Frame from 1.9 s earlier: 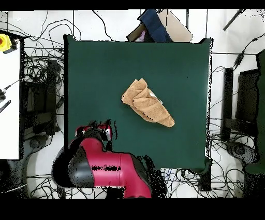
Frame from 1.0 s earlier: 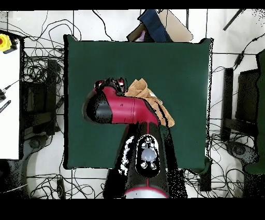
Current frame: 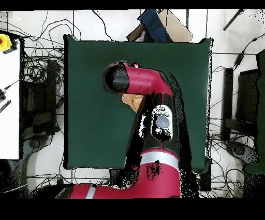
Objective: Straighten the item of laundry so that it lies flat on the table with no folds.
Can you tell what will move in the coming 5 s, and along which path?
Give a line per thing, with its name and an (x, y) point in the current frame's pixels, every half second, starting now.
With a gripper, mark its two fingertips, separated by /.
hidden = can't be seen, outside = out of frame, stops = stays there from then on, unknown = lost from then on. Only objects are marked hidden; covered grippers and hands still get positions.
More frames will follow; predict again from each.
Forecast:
gripper: (125, 66)/(134, 66) (141, 72)/(149, 72) (139, 82)/(146, 82) (131, 90)/(138, 89) (126, 88)/(134, 87) (129, 89)/(137, 87) (136, 85)/(144, 84) (140, 87)/(147, 86) (142, 87)/(149, 86) (143, 91)/(143, 91) (135, 97)/(135, 97)

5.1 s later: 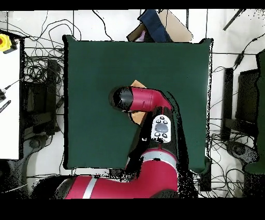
tan towel: (146, 107) (145, 108) (144, 110) (139, 118) (134, 124) (133, 126) (133, 126) (130, 130) (127, 131) stops
gripper: (139, 95)/(139, 95) (131, 98)/(131, 98) (129, 102)/(129, 102) (124, 115)/(124, 115) (107, 140)/(107, 140) (108, 144)/(108, 144) (113, 139)/(113, 139) (102, 148)/(102, 148) (96, 152)/(97, 152) (88, 156)/(95, 157) (89, 157)/(97, 158)

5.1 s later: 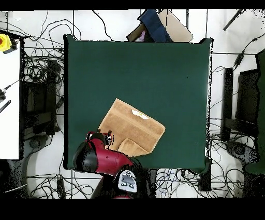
gripper: (101, 130)/(109, 131) (108, 125)/(115, 126) (118, 124)/(125, 125) (119, 123)/(126, 123) (120, 123)/(126, 123) (120, 122)/(127, 122) (120, 121)/(127, 120) (120, 120)/(127, 119) stops

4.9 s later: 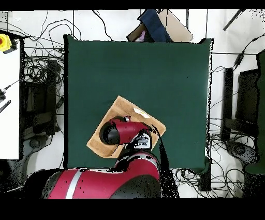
gripper: (120, 119)/(127, 118) (120, 119)/(127, 118) (120, 118)/(127, 117) (121, 108)/(128, 107) (121, 92)/(129, 91) (122, 84)/(130, 83) (120, 84)/(127, 82) (116, 84)/(123, 83) (115, 85)/(122, 84) (114, 88)/(121, 87) (116, 92)/(123, 92)

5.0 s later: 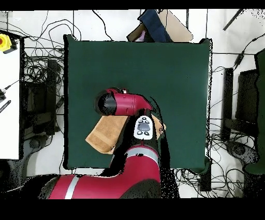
tan towel: (126, 127) (126, 127) (126, 127) (125, 127) (125, 125) (125, 125) (125, 124) (123, 119) (122, 113) (125, 108) (128, 106)
gripper: (117, 97)/(124, 97) (117, 101)/(124, 100) (118, 101)/(118, 101) (119, 99)/(119, 99) (119, 98)/(119, 98) (119, 98)/(119, 98) (118, 97)/(118, 97) (111, 88)/(111, 88) (112, 84)/(112, 84) (126, 79)/(126, 79) (125, 80)/(131, 80)

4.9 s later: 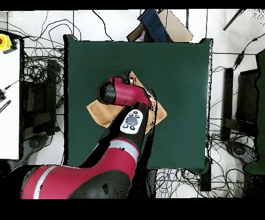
tan towel: (128, 106) (128, 105) (128, 105) (128, 106) (129, 108) (129, 108) (128, 112) (127, 118) (126, 119) (126, 120) (125, 122)
gripper: (129, 79)/(129, 79) (122, 80)/(129, 80) (118, 82)/(126, 82) (121, 97)/(128, 97) (130, 116)/(136, 117) (130, 117)/(137, 118) (126, 125)/(133, 126) (123, 138)/(129, 140) (122, 139)/(129, 141) (118, 148)/(124, 150) (114, 155)/(121, 157)

